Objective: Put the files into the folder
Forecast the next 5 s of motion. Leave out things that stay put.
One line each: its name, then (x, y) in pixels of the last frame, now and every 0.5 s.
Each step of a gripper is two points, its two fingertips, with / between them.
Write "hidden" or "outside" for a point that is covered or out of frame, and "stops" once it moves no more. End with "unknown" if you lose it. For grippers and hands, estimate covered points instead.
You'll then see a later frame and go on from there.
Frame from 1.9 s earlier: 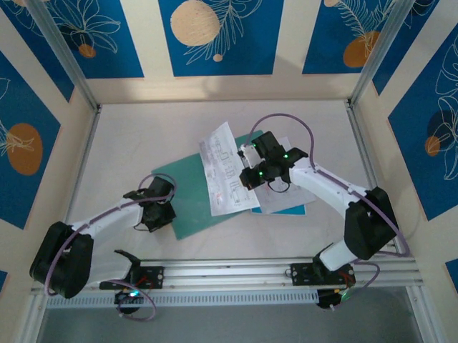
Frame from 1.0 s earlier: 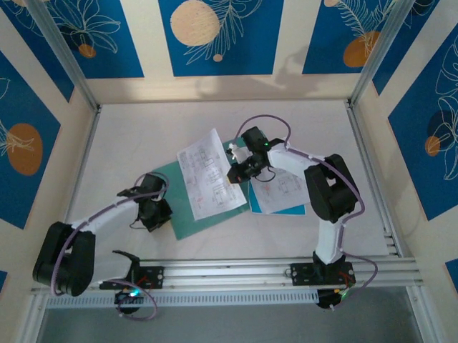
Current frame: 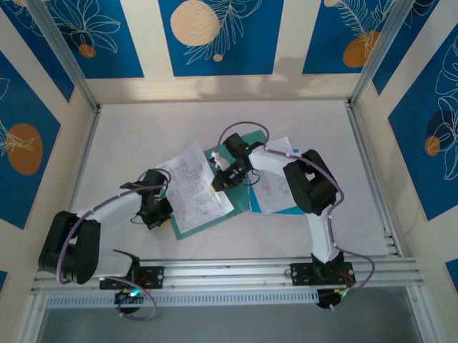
robot's left gripper: (166, 221)/(166, 221) (166, 221)/(166, 221) (166, 221)/(166, 221) (166, 221)/(166, 221) (160, 214)/(164, 211) (199, 216)/(203, 214) (211, 217)/(214, 216) (207, 218)/(210, 217) (199, 213)/(200, 212) stops
robot's right gripper: (213, 191)/(214, 191) (211, 194)/(212, 194) (211, 197)/(211, 197) (211, 198)/(212, 198) (223, 175)/(231, 174) (239, 194)/(240, 195) (232, 185)/(235, 186) (223, 182)/(228, 181) (223, 187)/(228, 185) stops

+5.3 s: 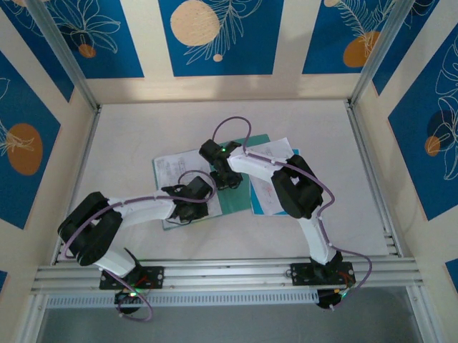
robot's left gripper: (198, 212)/(199, 212) (198, 212)/(199, 212) (198, 212)/(199, 212) (198, 212)/(198, 212) (197, 212)/(197, 212) (198, 212)/(198, 212) (197, 212)/(197, 212) (187, 212)/(197, 210) (249, 206)/(261, 206) (252, 209)/(262, 209) (255, 209)/(257, 210)
robot's right gripper: (225, 186)/(229, 185) (227, 186)/(231, 185) (228, 186)/(231, 184) (229, 185)/(232, 184) (230, 185)/(232, 184) (231, 181)/(235, 179) (233, 165)/(239, 164) (266, 174)/(270, 176) (290, 175)/(294, 177) (291, 178)/(295, 180) (292, 179)/(295, 181)

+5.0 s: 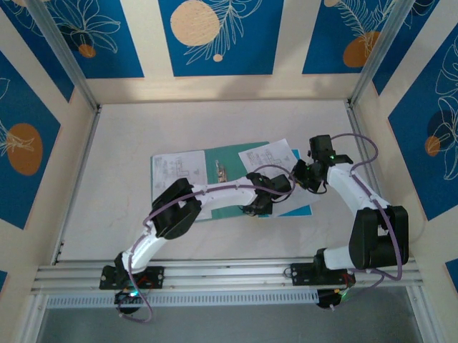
white printed sheet: (279, 177) (274, 182) (263, 182) (260, 179) (258, 176) (254, 174) (253, 172) (253, 169) (253, 167) (252, 167) (250, 169)
blue booklet: (278, 182) (273, 186) (261, 187) (258, 185) (255, 182) (252, 180) (251, 177) (252, 174) stops
robot's left gripper: (255, 209)/(257, 210) (244, 209)/(244, 209) (228, 206)/(228, 206) (229, 203)/(229, 203) (227, 203)/(227, 203) (226, 204)/(226, 204) (226, 203)/(226, 203) (231, 202)/(231, 202) (233, 200)/(233, 200) (229, 201)/(229, 201) (227, 201)/(227, 201)
robot's right gripper: (292, 179)/(295, 181) (289, 182)/(293, 184) (282, 184)/(285, 185) (278, 185)/(282, 187) (278, 185)/(281, 187) (276, 186)/(280, 188) (272, 185)/(276, 186) (254, 179)/(258, 180) (256, 181)/(260, 182) (257, 181)/(260, 182) (253, 181)/(256, 183)

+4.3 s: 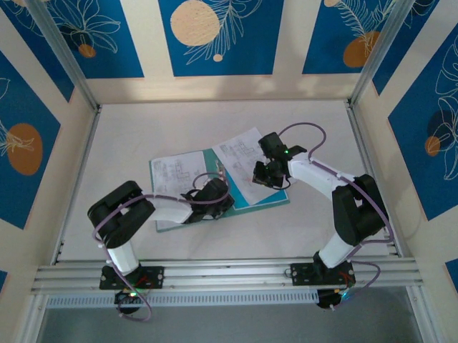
white printed sheet: (253, 166) (251, 168) (249, 169) (248, 171) (248, 173) (248, 174) stops
robot's left gripper: (231, 201)/(231, 201) (228, 200)/(228, 200) (226, 201)/(227, 200) (226, 202)/(229, 198) (226, 202)/(230, 198) (226, 203)/(228, 201) (226, 203)/(226, 203) (227, 206)/(227, 206) (226, 206)/(226, 206) (225, 209)/(227, 207) (219, 212)/(225, 207)
robot's right gripper: (257, 181)/(260, 182) (255, 182)/(258, 184) (250, 186)/(253, 187) (249, 190)/(252, 191) (247, 191)/(250, 193) (246, 192)/(249, 194) (246, 192)/(249, 194) (249, 194)/(252, 196) stops

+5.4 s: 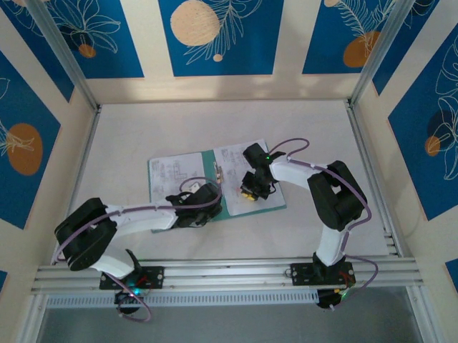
green folder: (213, 184) (213, 184) (213, 184) (213, 184) (213, 184) (213, 184) (217, 185) (218, 185) (220, 182) (223, 181) (224, 181)
white printed sheet: (179, 190) (179, 190) (179, 190) (179, 190) (180, 190) (180, 190) (182, 189) (183, 188) (186, 187) (190, 187) (192, 188)
white printed sheet: (248, 177) (248, 177) (248, 177) (249, 177) (249, 177) (249, 177) (252, 180) (254, 180) (256, 176) (259, 172) (260, 171)
robot's left gripper: (211, 211)/(217, 207) (203, 208)/(208, 204) (187, 212)/(191, 209) (185, 214)/(189, 212) (186, 214)/(189, 212) (186, 214)/(189, 212) (186, 214)/(189, 212) (187, 214)/(189, 212) (189, 212)/(191, 210) (201, 214)/(203, 212) (202, 213)/(204, 212)
robot's right gripper: (246, 195)/(249, 197) (244, 195)/(249, 197) (230, 176)/(234, 177) (214, 156)/(215, 157) (214, 158)/(215, 158) (214, 159)/(214, 159) (215, 160)/(216, 160) (216, 176)/(217, 176) (234, 176)/(236, 177) (240, 175)/(244, 180) (232, 173)/(235, 178)

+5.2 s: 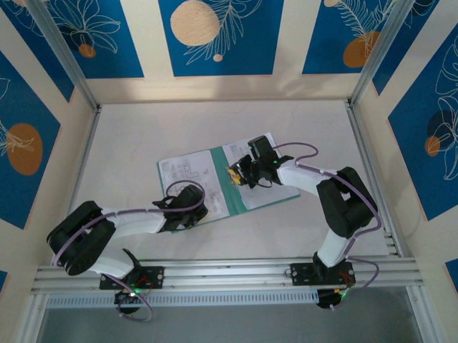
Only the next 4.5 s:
robot's right gripper: (231, 172)/(234, 177) (230, 174)/(232, 177) (231, 176)/(232, 176) (234, 184)/(235, 184) (237, 185)/(237, 186) (237, 188)/(237, 188) stops

